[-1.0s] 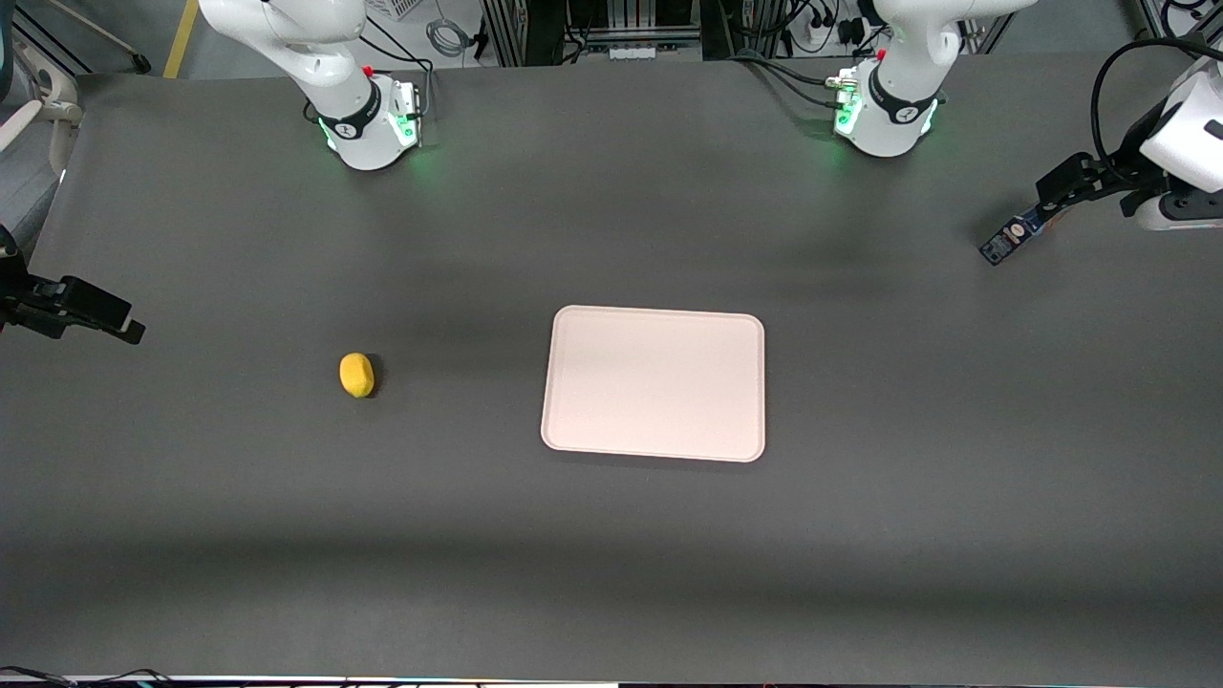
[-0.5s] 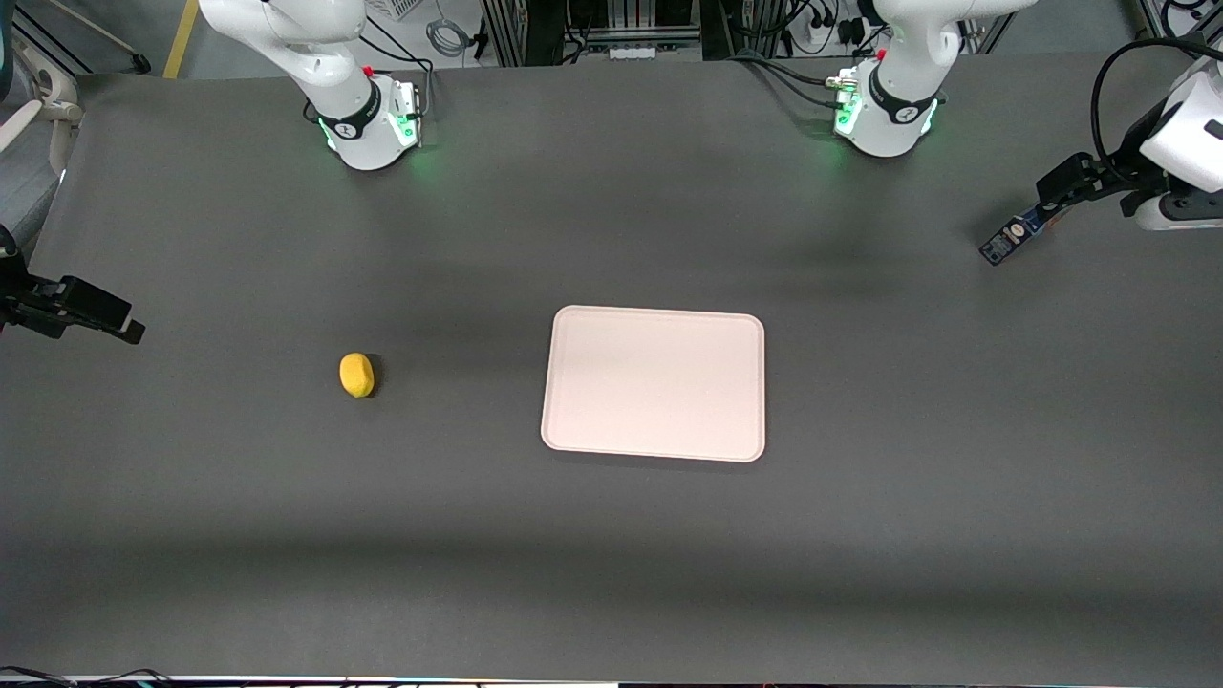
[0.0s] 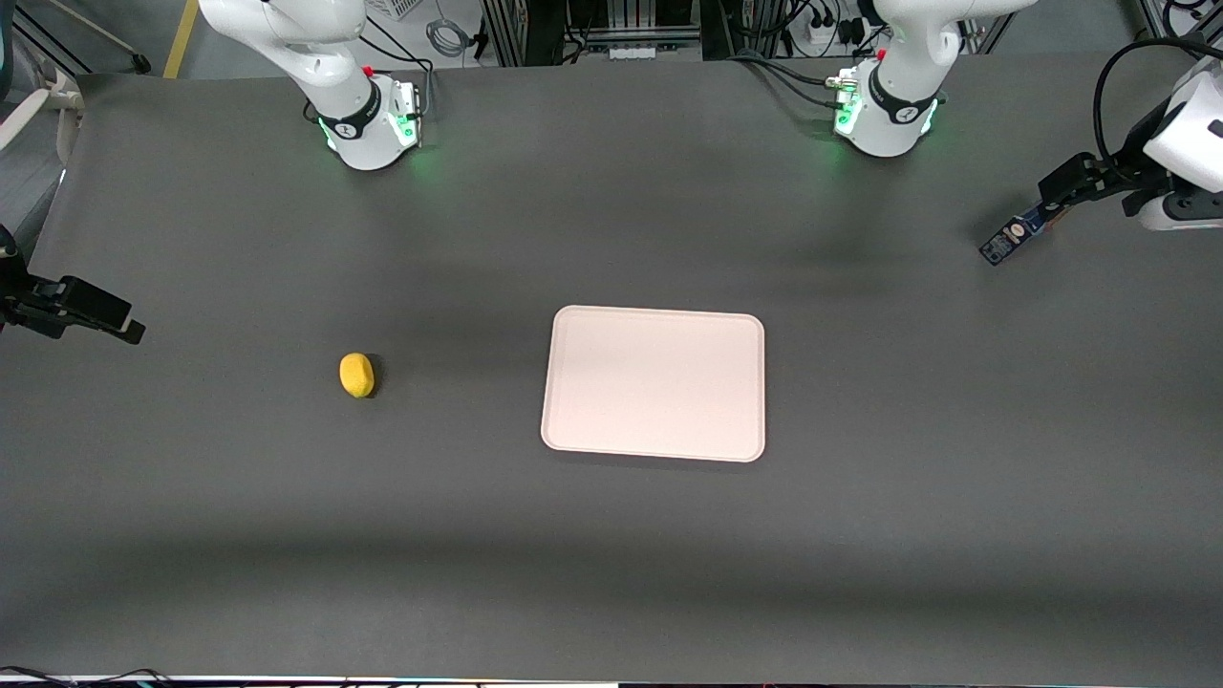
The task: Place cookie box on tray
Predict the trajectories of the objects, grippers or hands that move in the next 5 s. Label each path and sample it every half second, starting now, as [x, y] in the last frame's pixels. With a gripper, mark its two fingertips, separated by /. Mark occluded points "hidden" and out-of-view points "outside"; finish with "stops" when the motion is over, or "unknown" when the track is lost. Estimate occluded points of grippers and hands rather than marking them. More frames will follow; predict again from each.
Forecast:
blue cookie box: [1038, 218] [1038, 218] [1038, 218] [1038, 218] [1038, 218] [1038, 218] [1038, 218] [1037, 219] [1041, 224] [1079, 222] [1115, 229]
right gripper: [1040, 185]/[1042, 210] [1093, 134]/[1091, 164] outside [1154, 109]/[1219, 118] [1089, 159]/[1149, 187] [1055, 176]/[1108, 204] [1036, 190]/[1089, 217] [1026, 202]/[1070, 226] [1040, 205]/[1061, 216] [1079, 198]/[1100, 209] [1112, 194]/[1133, 206]

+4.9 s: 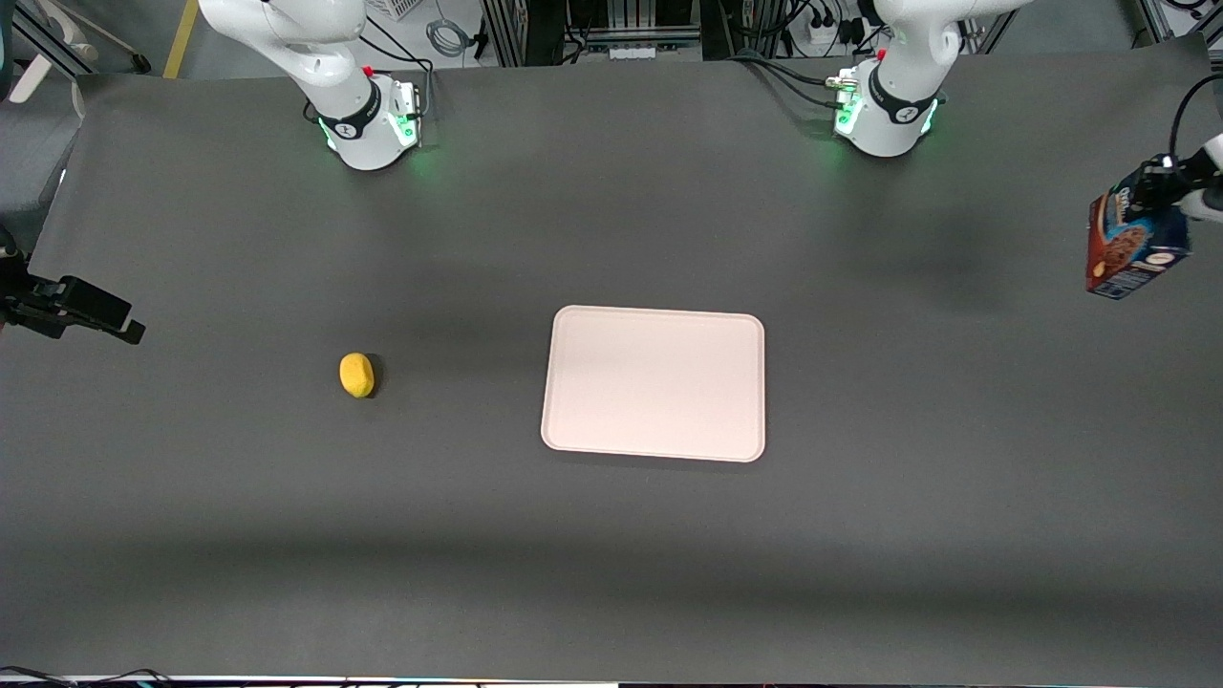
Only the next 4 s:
blue cookie box: [1137, 229] [1025, 228] [876, 269] [757, 333] [741, 367] stops
right gripper: [1135, 195]/[1156, 206] [1019, 192]/[1043, 202] [869, 245]/[893, 252] [747, 325]/[770, 329] [732, 363]/[755, 365] [732, 369]/[757, 371] [785, 312]/[829, 329] [1015, 168]/[1024, 197] [1024, 166]/[1030, 195]

